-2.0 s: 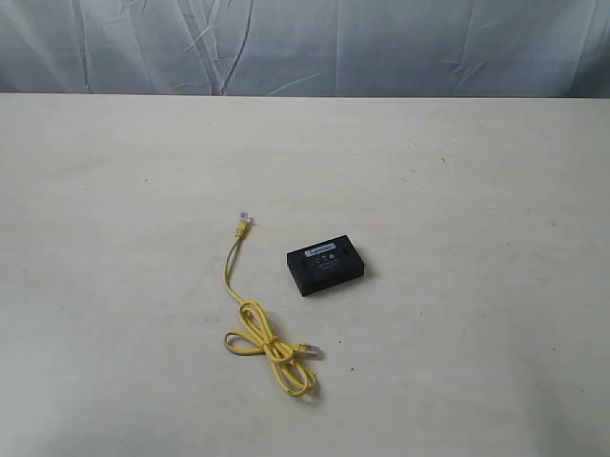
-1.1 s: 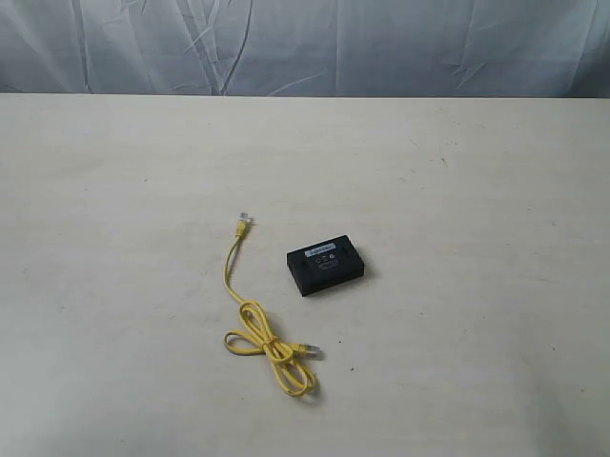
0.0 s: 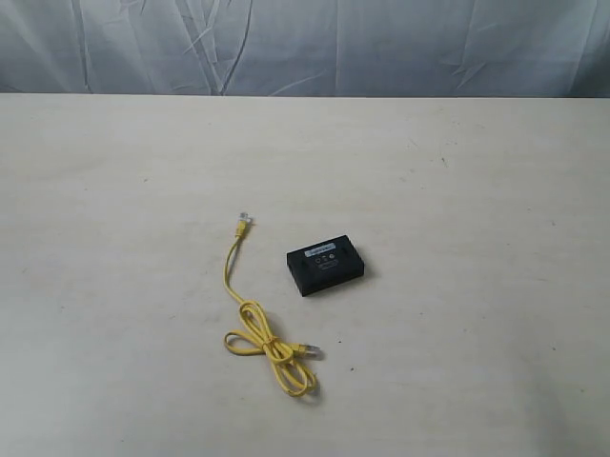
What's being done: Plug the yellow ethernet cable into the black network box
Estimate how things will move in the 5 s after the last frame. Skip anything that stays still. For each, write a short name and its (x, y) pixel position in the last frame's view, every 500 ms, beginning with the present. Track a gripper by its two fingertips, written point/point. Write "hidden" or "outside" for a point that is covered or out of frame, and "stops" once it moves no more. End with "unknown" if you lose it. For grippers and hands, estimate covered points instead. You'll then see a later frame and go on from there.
yellow ethernet cable: (265, 334) (265, 334) (265, 334) (265, 334) (265, 334) (233, 345) (178, 368) (157, 383) (158, 384) (158, 384) (154, 373)
robot's left gripper: outside outside (223, 215)/(223, 216) (214, 243)/(240, 251) (217, 253)/(242, 262) (220, 261)/(223, 263) (190, 264)/(192, 266) (205, 286)/(206, 289) (207, 286)/(208, 289) (208, 286)/(209, 288) (200, 271)/(202, 273)
robot's right gripper: outside outside outside outside outside outside outside outside outside outside (385, 206)/(385, 206)

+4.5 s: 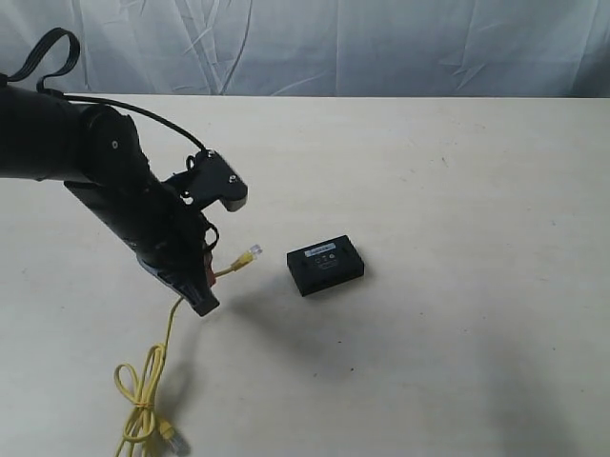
yellow ethernet cable: (158, 384) (154, 373) (154, 374) (153, 375) (152, 376) (166, 379) (173, 379) stops
robot's left gripper: (208, 286)/(209, 288) (200, 271)/(202, 273) (200, 270)/(202, 272) (201, 269)/(203, 272) (200, 273)/(201, 276) (233, 297)/(233, 299) (246, 305)/(247, 308) (249, 302)/(250, 304) (246, 305)/(247, 308) (249, 303)/(250, 305) (252, 302)/(252, 305)
robot's right gripper: outside (385, 206)/(385, 206) (324, 225)/(324, 225) (341, 256)/(341, 256) (373, 226)/(373, 226) (359, 240)/(359, 240) (341, 246)/(341, 246) stops

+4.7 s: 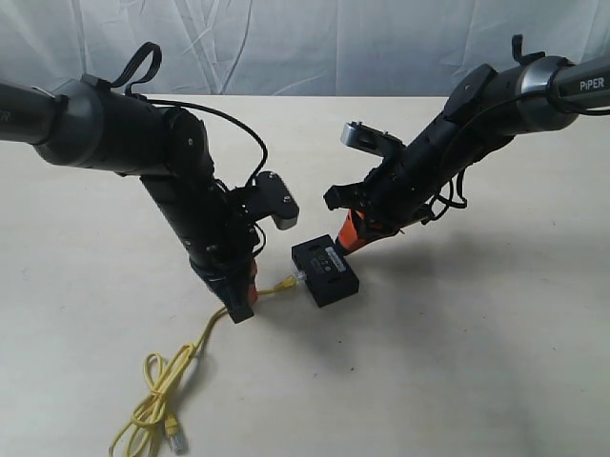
robot's right gripper: (338, 249)/(338, 249) (337, 252)/(337, 252) (337, 252)/(337, 252) (337, 253)/(337, 253) (337, 253)/(337, 253) (337, 252)/(337, 252) (337, 252)/(337, 252) (338, 249)/(338, 249) (365, 239)/(365, 239) (340, 261)/(340, 261) (331, 258)/(331, 258)

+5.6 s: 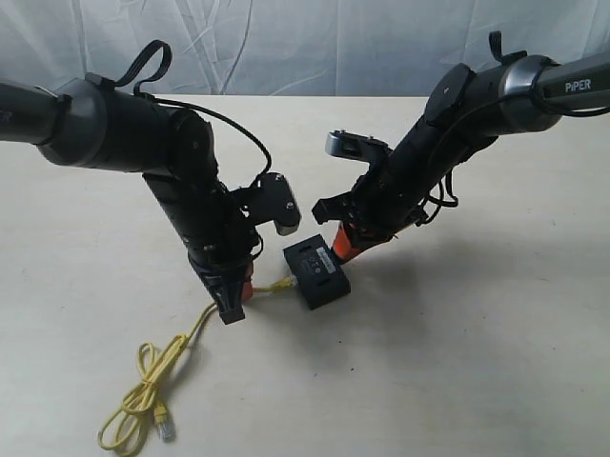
yellow ethernet cable: (167, 372) (171, 367) (172, 364) (173, 363) (173, 363) (174, 361) stops
black network box: (316, 271) (322, 270) (323, 267) stops
robot's left gripper: (247, 298)/(248, 301) (253, 292)/(253, 295) (255, 288)/(256, 291) (255, 289)/(255, 291) (255, 289)/(255, 291) (256, 273)/(262, 294) (201, 213)/(202, 215) (17, 90)/(17, 90) outside outside outside
robot's right gripper: (332, 261)/(332, 261) (337, 262)/(337, 262) (369, 228)/(369, 228) (457, 200)/(457, 200) (583, 236)/(583, 236) outside outside outside outside outside outside

